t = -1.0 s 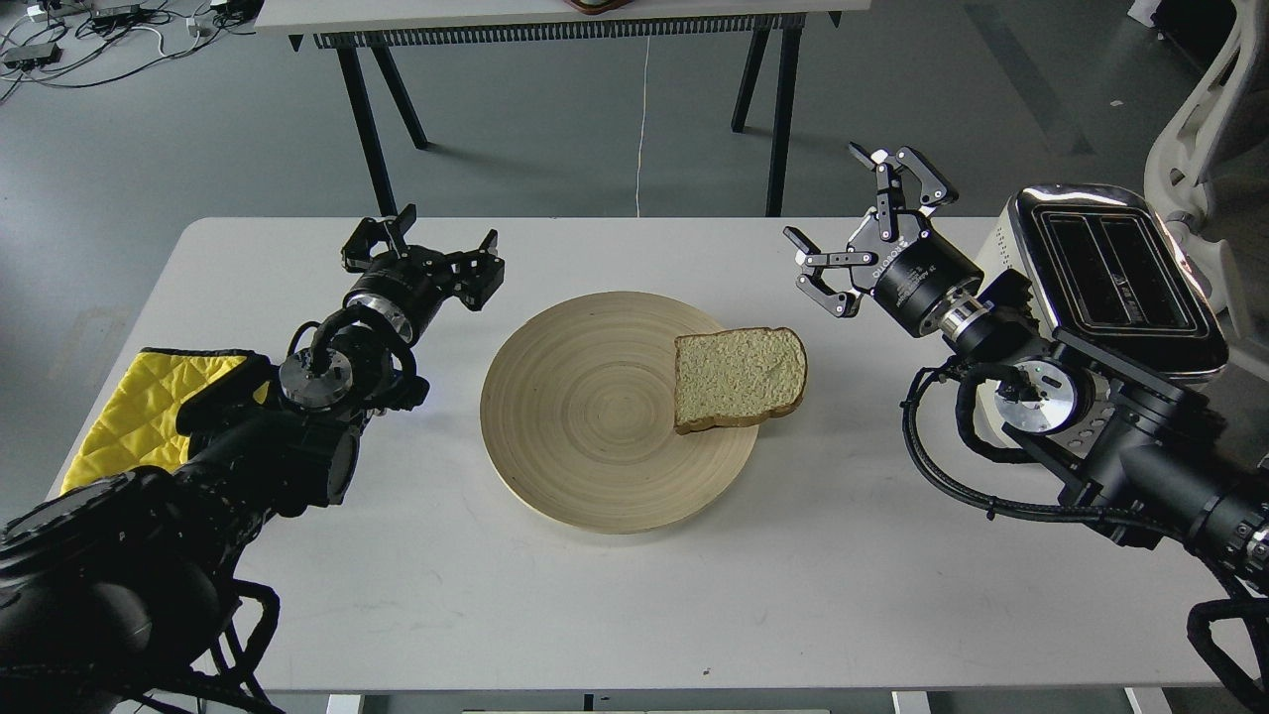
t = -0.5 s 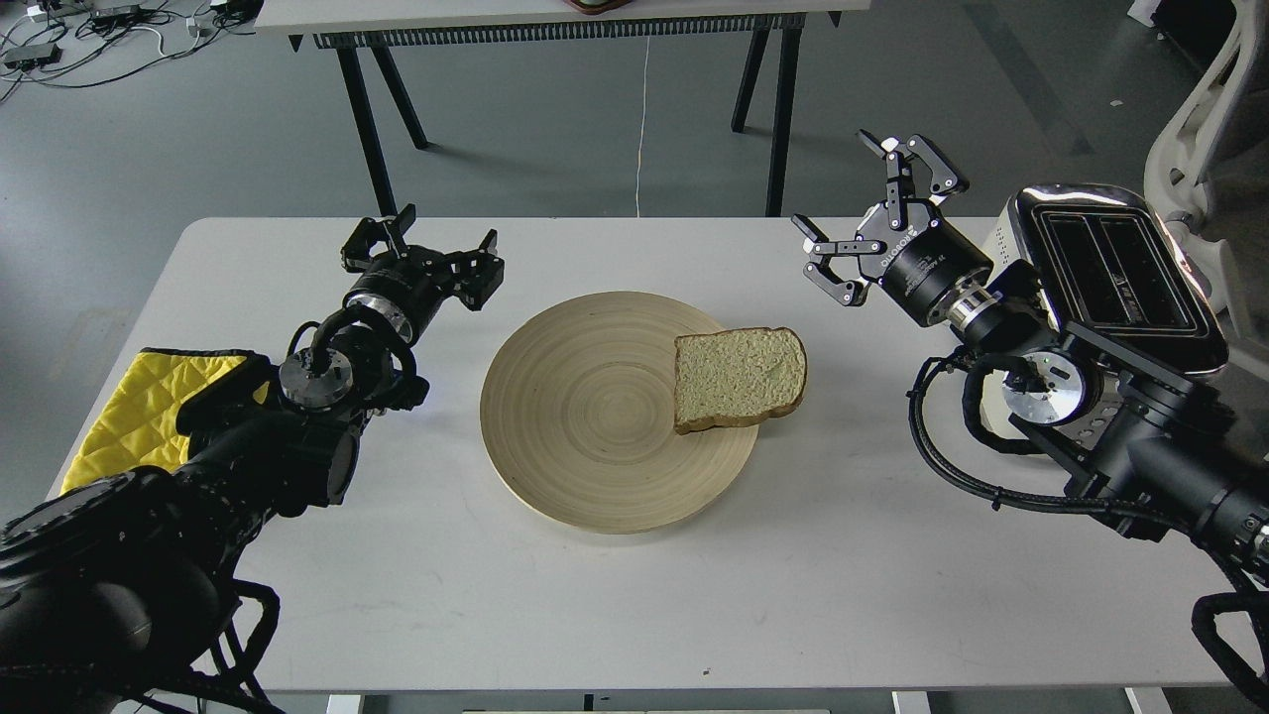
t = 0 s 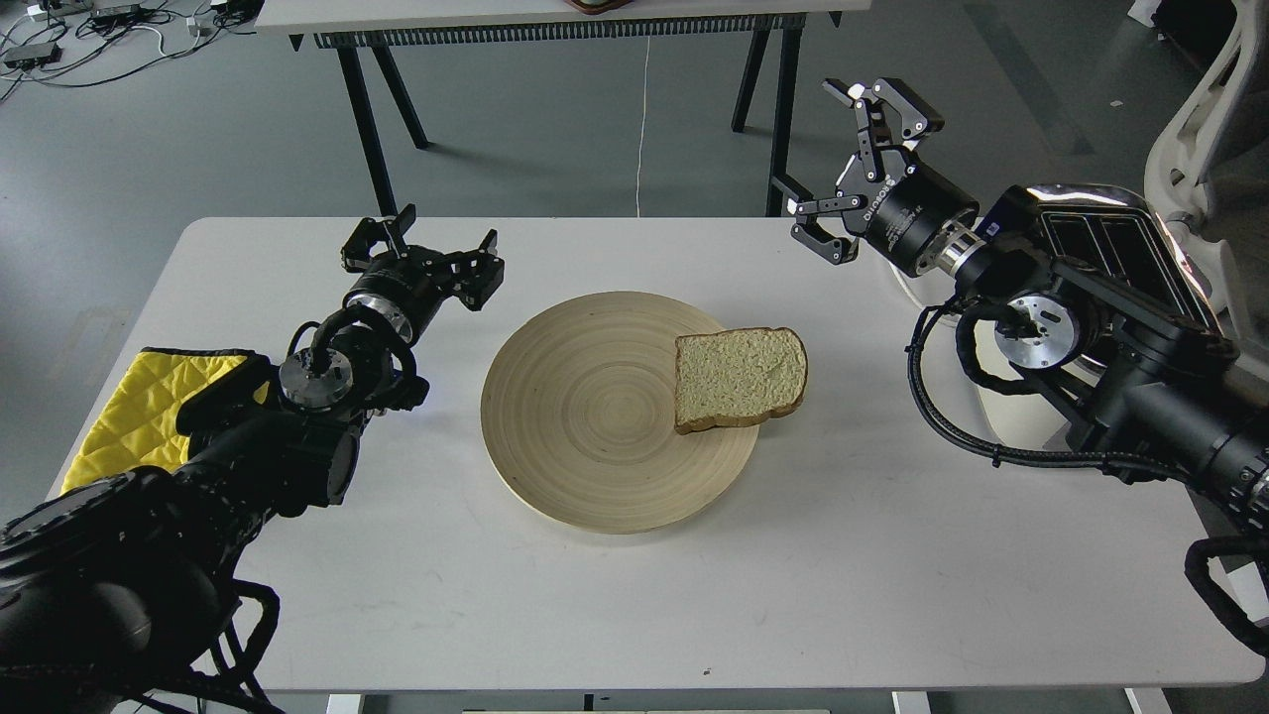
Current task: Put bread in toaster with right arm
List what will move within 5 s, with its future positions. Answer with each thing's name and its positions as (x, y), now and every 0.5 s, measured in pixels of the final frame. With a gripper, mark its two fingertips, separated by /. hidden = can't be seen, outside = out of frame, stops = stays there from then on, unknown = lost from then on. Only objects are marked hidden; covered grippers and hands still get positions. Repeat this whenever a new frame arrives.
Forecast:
slice of bread: (740, 379) (740, 379) (740, 379) (740, 379) (739, 379) (738, 379) (732, 373) (749, 266) (933, 46) (1104, 63) (1185, 135)
robot's right gripper: (831, 91)/(784, 177) (824, 147)/(845, 215) (832, 260)/(874, 310) (784, 324)/(826, 367) (772, 346)/(801, 374) (780, 350)/(798, 367) (788, 342)/(791, 345) (808, 228)/(808, 228) (1011, 11)/(1011, 11) (1201, 4)/(1201, 4) outside

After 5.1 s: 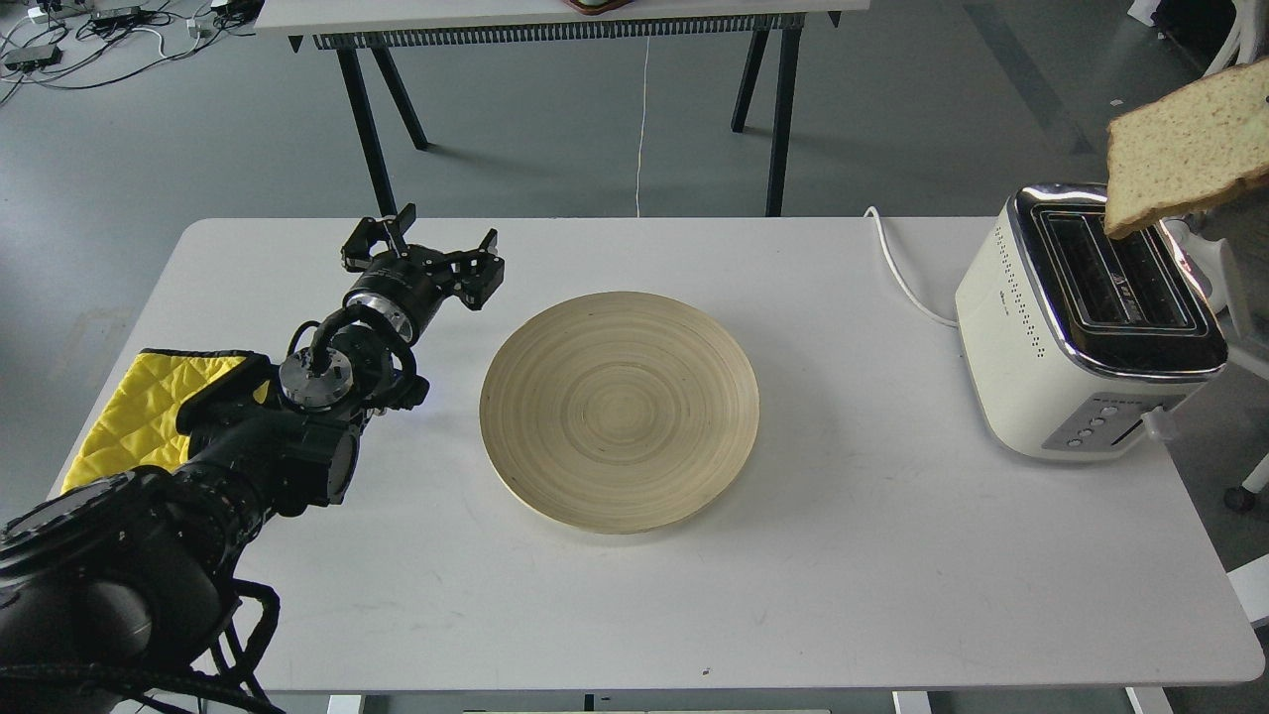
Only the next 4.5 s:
slice of bread: (1196, 149) (1196, 198) (1181, 203) (1180, 214) (1164, 228) (1132, 244) (1098, 259) (1083, 266) stops
robot's right gripper: outside outside (1264, 154)/(1264, 154) (1259, 168)/(1259, 168) (1239, 185)/(1239, 185) (1219, 212)/(1219, 212) (1126, 206)/(1191, 244) (1043, 92)/(1084, 158) (858, 51)/(828, 147) (874, 164)/(813, 233)

